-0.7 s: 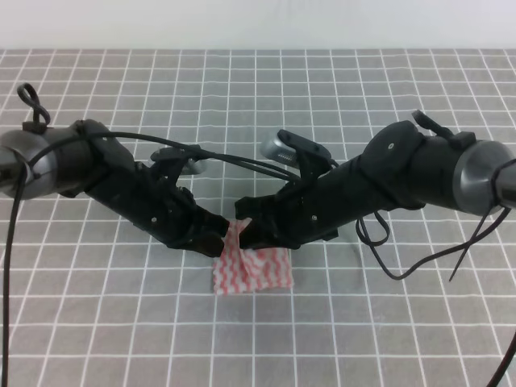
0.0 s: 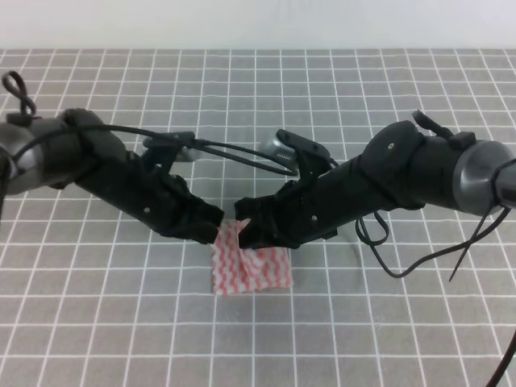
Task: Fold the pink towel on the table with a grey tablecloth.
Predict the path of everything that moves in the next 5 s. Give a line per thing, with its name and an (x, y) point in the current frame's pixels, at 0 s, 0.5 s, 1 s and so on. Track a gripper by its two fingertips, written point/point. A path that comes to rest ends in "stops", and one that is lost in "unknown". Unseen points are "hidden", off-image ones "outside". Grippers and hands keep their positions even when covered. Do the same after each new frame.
left gripper: (214, 241)/(223, 214) (200, 228)/(208, 201) (191, 220)/(198, 192) (194, 220)/(199, 191) (210, 227)/(216, 198) (231, 243)/(239, 216) (226, 237)/(236, 212) (224, 233)/(235, 209) (225, 257)/(235, 228) (229, 275)/(241, 248) (197, 241)/(202, 206)
right gripper: (239, 244)/(236, 209) (236, 247)/(231, 213) (233, 251)/(228, 217) (239, 248)/(235, 214) (254, 246)/(252, 212) (264, 264)/(255, 230) (266, 248)/(254, 216) (266, 225)/(256, 194) (283, 214)/(275, 181) (285, 217)/(277, 182) (329, 220)/(324, 193)

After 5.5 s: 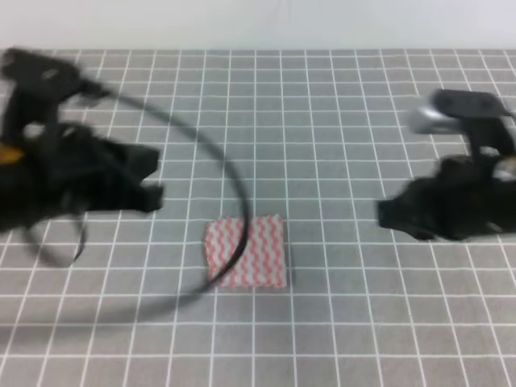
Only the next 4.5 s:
right gripper: (381, 223)/(378, 206) (472, 275)/(470, 259) outside outside outside outside outside outside outside outside

